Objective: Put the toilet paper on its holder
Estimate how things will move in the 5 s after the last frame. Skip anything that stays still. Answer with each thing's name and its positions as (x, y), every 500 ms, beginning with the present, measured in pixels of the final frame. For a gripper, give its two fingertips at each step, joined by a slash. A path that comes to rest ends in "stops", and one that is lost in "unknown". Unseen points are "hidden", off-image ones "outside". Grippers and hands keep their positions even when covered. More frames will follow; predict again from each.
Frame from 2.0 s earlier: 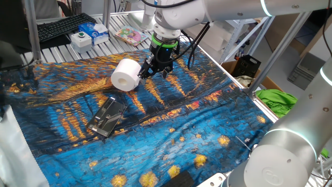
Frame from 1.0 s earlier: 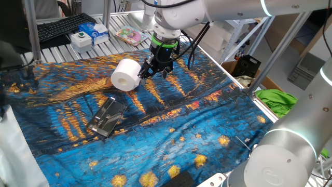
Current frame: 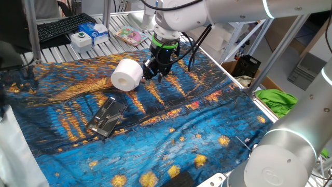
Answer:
gripper: (147, 84)/(159, 81) (151, 84)/(154, 83) (152, 84)/(152, 84) (151, 83)/(151, 83) (149, 82)/(149, 82) (147, 78)/(147, 78) (144, 75)/(144, 75) (140, 71)/(140, 71) (138, 71)/(138, 71) stops

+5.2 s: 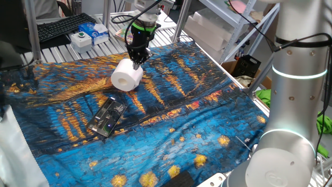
gripper: (135, 69)/(135, 69) (135, 70)/(135, 70) (135, 69)/(135, 69) (135, 70)/(135, 70) (135, 70)/(135, 70) (135, 70)/(135, 70) (135, 70)/(135, 70) (135, 69)/(135, 69) (133, 68)/(136, 70) (129, 65)/(136, 69) (123, 61)/(136, 67)

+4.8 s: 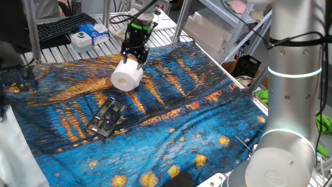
gripper: (125, 63)/(136, 68) (121, 60)/(137, 66) (118, 61)/(134, 66) (116, 60)/(136, 67) (116, 62)/(136, 68) (116, 64)/(136, 70) (116, 64)/(136, 71) (116, 66)/(136, 71) (116, 67)/(136, 72) stops

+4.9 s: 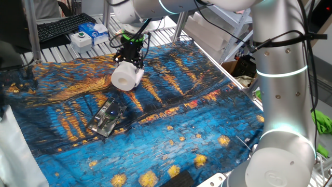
white toilet paper roll: (126, 75) (126, 75) (127, 75) (125, 75) (122, 77) (120, 79) (119, 84) (119, 87) (118, 91) (117, 93) (115, 97)
gripper: (118, 68)/(135, 73) (118, 68)/(135, 72) (118, 67)/(136, 71) (118, 67)/(135, 72) (114, 68)/(132, 73) (113, 71)/(131, 76) (112, 76)/(130, 81) (112, 79)/(130, 84) (110, 82)/(129, 87) (109, 84)/(128, 89) (108, 87)/(127, 93)

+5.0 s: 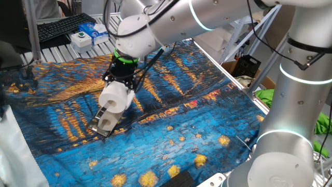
white toilet paper roll: (115, 97) (116, 99) (117, 102) (118, 103) (119, 102) (119, 101) (119, 100) stops
gripper: (108, 87)/(127, 93) (109, 92)/(128, 98) (111, 93)/(129, 99) (111, 93)/(130, 99) (112, 92)/(130, 99) (111, 94)/(130, 99) (114, 89)/(133, 95) stops

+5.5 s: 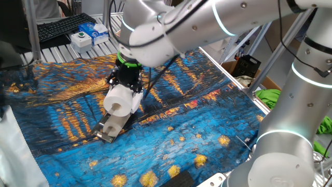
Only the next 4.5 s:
white toilet paper roll: (120, 100) (117, 103) (114, 107) (112, 110) (112, 113) (111, 115) stops
gripper: (112, 90)/(132, 96) (110, 93)/(129, 99) (107, 97)/(127, 103) (106, 100)/(125, 106) (105, 102)/(125, 109) (105, 104)/(125, 111) (104, 106)/(124, 113) (104, 107)/(124, 114) (104, 106)/(125, 114) (103, 105)/(127, 113)

